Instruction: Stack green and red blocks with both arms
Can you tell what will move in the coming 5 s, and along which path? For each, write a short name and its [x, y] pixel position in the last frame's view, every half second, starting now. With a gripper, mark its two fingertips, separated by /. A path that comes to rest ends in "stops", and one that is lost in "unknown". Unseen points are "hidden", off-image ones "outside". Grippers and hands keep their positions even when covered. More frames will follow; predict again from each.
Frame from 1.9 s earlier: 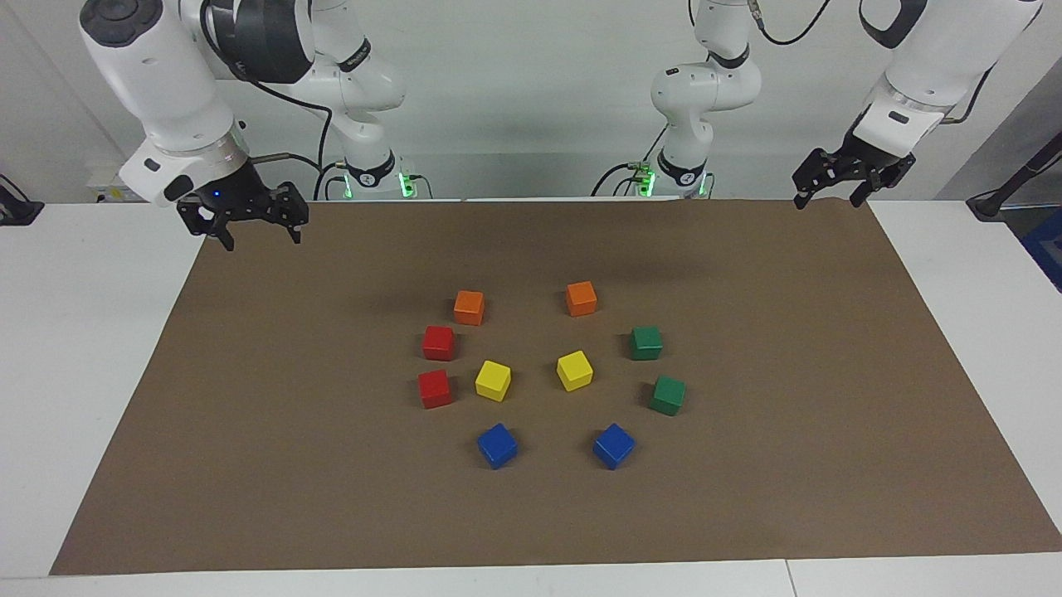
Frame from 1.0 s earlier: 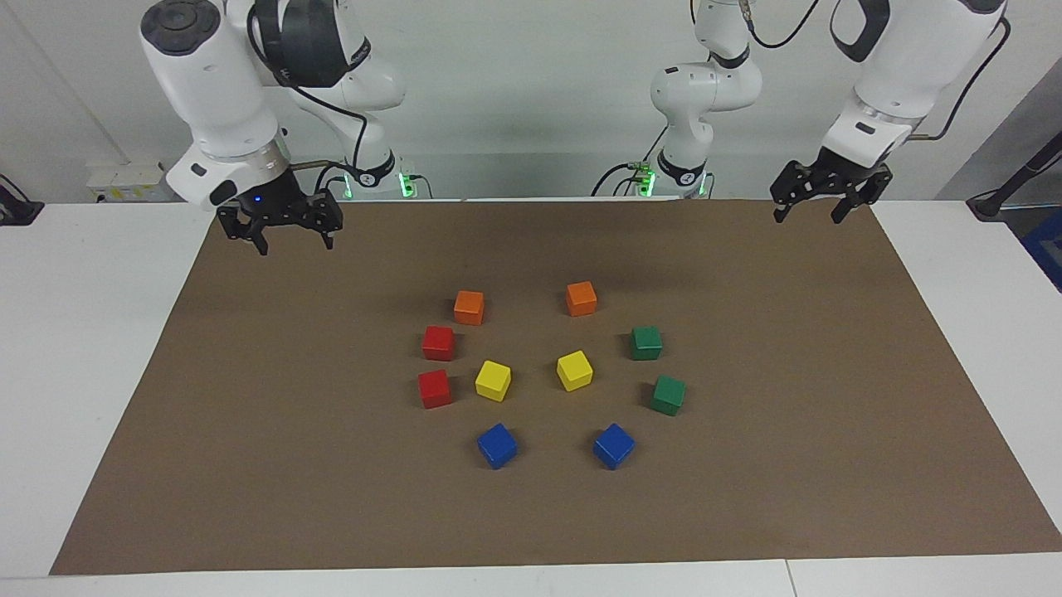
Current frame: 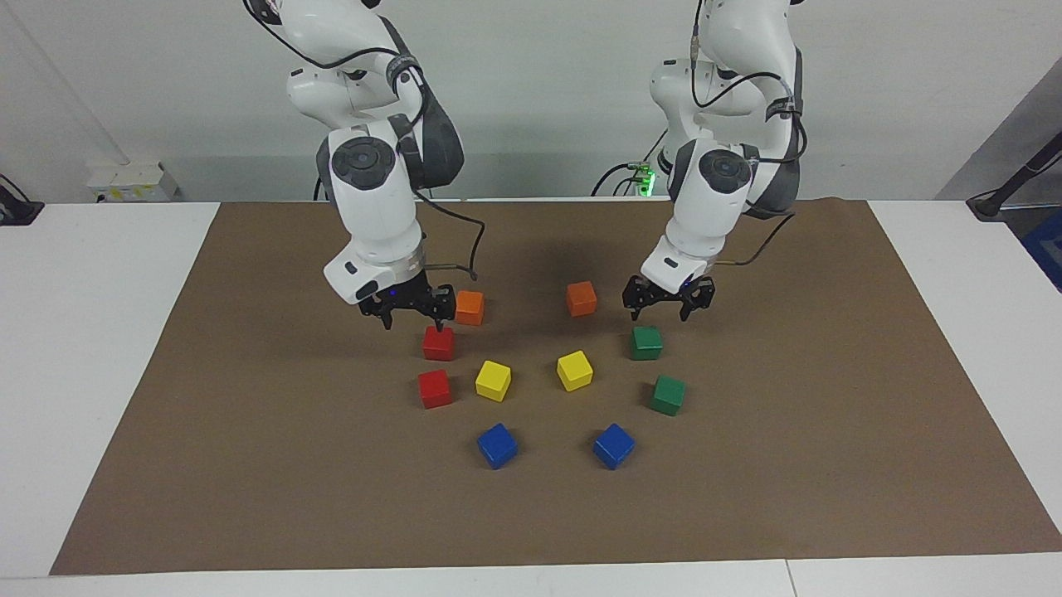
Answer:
green block: [645, 343] [645, 343] [647, 343] [669, 342] [754, 316] [834, 301] [834, 305] [827, 316] [824, 322] stops
red block: [438, 343] [438, 343] [438, 343] [438, 343] [438, 343] [438, 343] [438, 343] [433, 341] [344, 352] [282, 357] [275, 357]
robot's left gripper: [636, 318]/[681, 318] [622, 344]/[664, 343] [627, 350]/[658, 349] [646, 353]/[671, 352] [738, 323]/[764, 318] [825, 305]/[851, 304] [818, 313]/[842, 311] [813, 322]/[837, 320] [810, 329]/[834, 327] [807, 328]/[836, 328] [833, 314]/[880, 315]
robot's right gripper: [390, 326]/[438, 329] [402, 327]/[448, 338] [410, 328]/[454, 340] [410, 327]/[453, 339] [410, 327]/[452, 338] [409, 327]/[452, 338] [412, 333]/[453, 344] [422, 339]/[446, 345] [348, 349]/[377, 351] [256, 357]/[286, 354] [265, 359]/[294, 357]

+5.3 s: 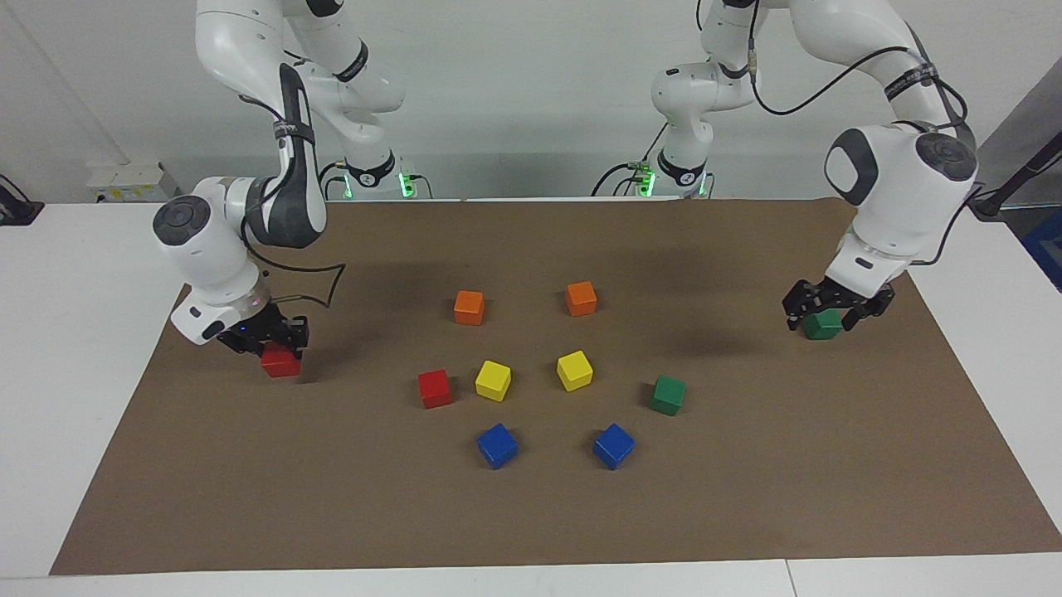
green block: [667, 395] [667, 395] [667, 395] [667, 395] [667, 394] [667, 393] [737, 366] [816, 319] [850, 300] [848, 305] [843, 307]
robot's left gripper: [797, 326]/[848, 325] [708, 357]/[759, 364] [645, 376]/[692, 389] [645, 388]/[692, 403] [643, 389]/[688, 406] [652, 392]/[678, 402] [710, 371]/[739, 378] [800, 314]/[829, 317] [835, 299]/[863, 302] [829, 306]/[855, 308] [827, 309]/[852, 310]
robot's right gripper: [268, 359]/[297, 356] [269, 360]/[298, 358] [273, 361]/[301, 359] [275, 362]/[303, 360] [277, 362]/[305, 360] [279, 363]/[307, 360] [280, 365]/[308, 363] [268, 363]/[316, 359] [254, 348]/[306, 343] [295, 330]/[351, 328] [375, 337]/[430, 333]

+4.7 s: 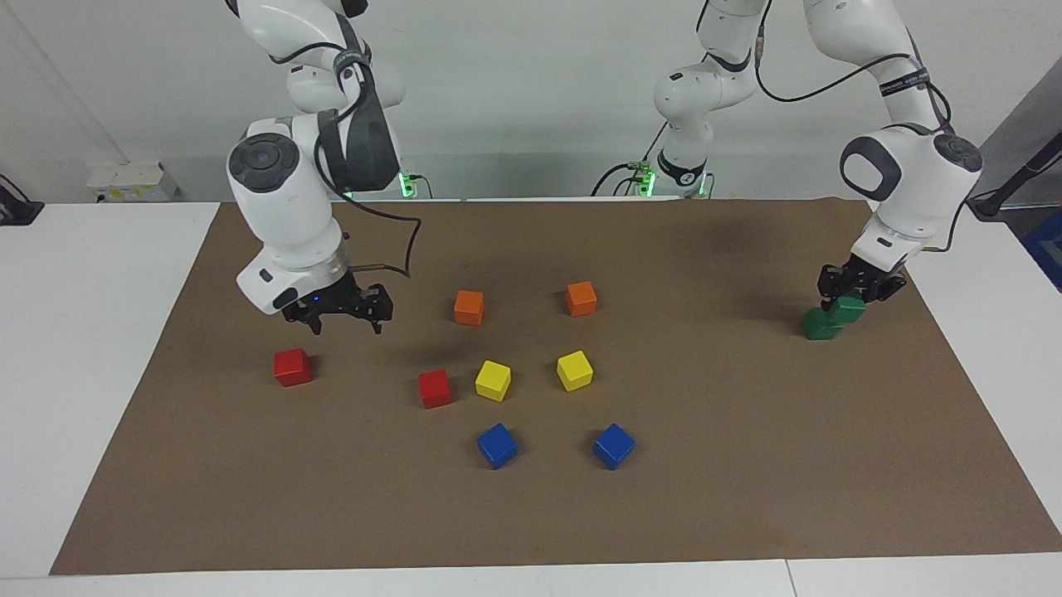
red block: [435, 388] [435, 388] [435, 388] [435, 388] [435, 388] [435, 388] [389, 372] [271, 326] [277, 336] [278, 344] [276, 347]
robot's left gripper: [828, 308]/[854, 310] [826, 309]/[851, 309] [823, 310]/[847, 310] [821, 312]/[846, 312] [819, 312]/[848, 311] [834, 302]/[879, 302] [865, 275]/[916, 277] [857, 239]/[910, 237] [843, 208]/[895, 208] [822, 213]/[875, 212] [805, 214]/[861, 214]
robot's right gripper: [322, 330]/[378, 330] [392, 346]/[446, 340] [406, 369]/[457, 360] [406, 380]/[454, 371] [407, 386]/[455, 377] [417, 387]/[448, 381] [381, 370]/[410, 367] [248, 314]/[281, 311] [263, 332]/[294, 329] [263, 339]/[293, 334] [261, 343]/[290, 338]

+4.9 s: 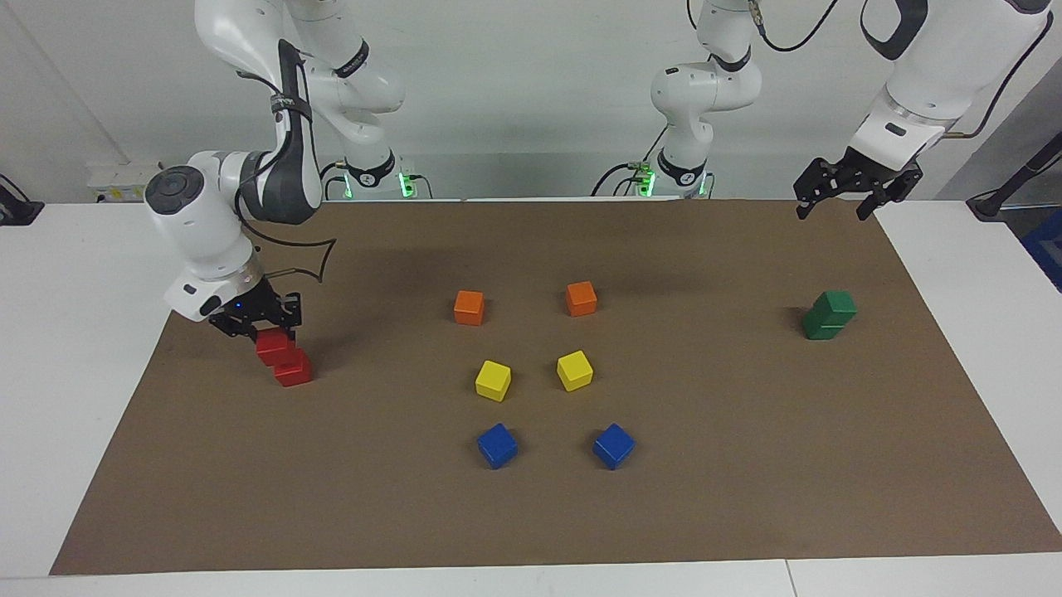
robot's right gripper: [260, 342]/[290, 337] [266, 344]/[295, 339] [268, 347]/[297, 341] [269, 347]/[298, 342] [268, 350]/[297, 344] [267, 349]/[297, 344] [261, 349]/[301, 342] [253, 346]/[304, 337] [229, 281]/[287, 272] [230, 231]/[291, 222] [234, 221]/[295, 213]

